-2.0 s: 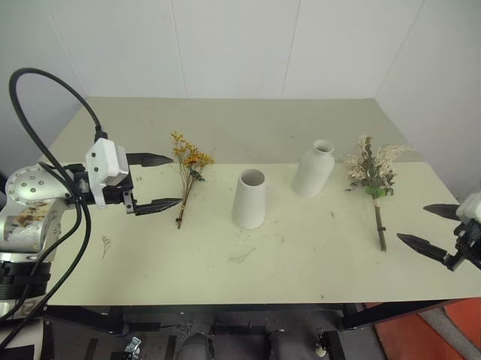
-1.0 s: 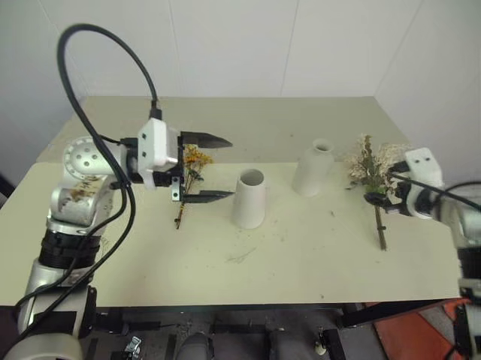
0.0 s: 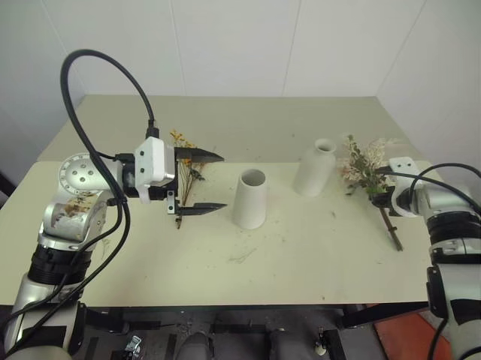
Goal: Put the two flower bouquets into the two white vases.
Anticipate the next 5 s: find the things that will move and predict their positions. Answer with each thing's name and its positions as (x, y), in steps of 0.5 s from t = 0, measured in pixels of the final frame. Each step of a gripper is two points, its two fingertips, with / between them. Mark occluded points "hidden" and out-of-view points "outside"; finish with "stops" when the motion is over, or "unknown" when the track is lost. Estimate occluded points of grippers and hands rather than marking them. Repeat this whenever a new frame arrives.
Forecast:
cream and pink flower bouquet: (373, 181) (433, 36) (389, 49) (371, 50) (361, 59) (361, 70) (349, 78) (326, 97) (321, 101) (327, 102) (328, 102)
left gripper: (225, 159)/(228, 205) (223, 159)/(226, 204) (212, 158)/(216, 202) (208, 160)/(214, 203) (206, 159)/(212, 202) (206, 158)/(212, 202) (206, 158)/(212, 202) (206, 157)/(213, 201) (167, 160)/(184, 193) (167, 180)/(193, 191) (172, 189)/(199, 194)
right gripper: (378, 191)/(373, 199) (422, 54)/(416, 52) (368, 76)/(362, 74) (350, 76)/(344, 75) (342, 87)/(336, 86) (340, 105)/(334, 103) (340, 109)/(328, 108) (346, 120)/(317, 122) (356, 144)/(324, 154) (328, 162)/(303, 185) (325, 163)/(300, 190)

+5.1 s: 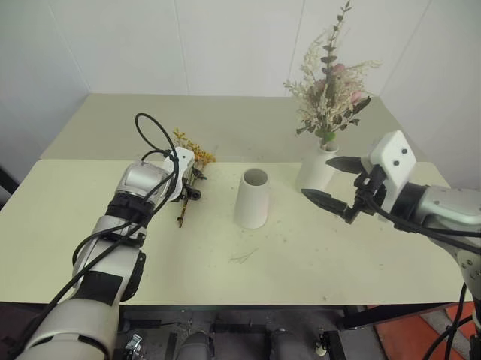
yellow flower bouquet: (192, 172) (192, 163) (176, 93) (170, 43) (203, 57) (230, 74) (256, 96) (254, 119) (252, 133) (250, 147) (249, 147)
left gripper: (173, 190)/(200, 195) (182, 183)/(187, 185) (185, 115)/(190, 116) (196, 69)/(201, 68) (226, 96)/(229, 95) (247, 114)/(250, 113) (264, 137)/(268, 139) (222, 136)/(233, 150) (174, 132)/(189, 157) (126, 129)/(144, 164) (142, 135)/(159, 164)
right gripper: (325, 162)/(301, 190) (328, 162)/(303, 190) (343, 176)/(319, 203) (361, 191)/(336, 218) (370, 192)/(343, 218) (376, 190)/(346, 214) (378, 191)/(348, 214) (394, 182)/(362, 206) (414, 172)/(380, 195) (434, 162)/(398, 185) (429, 142)/(392, 156)

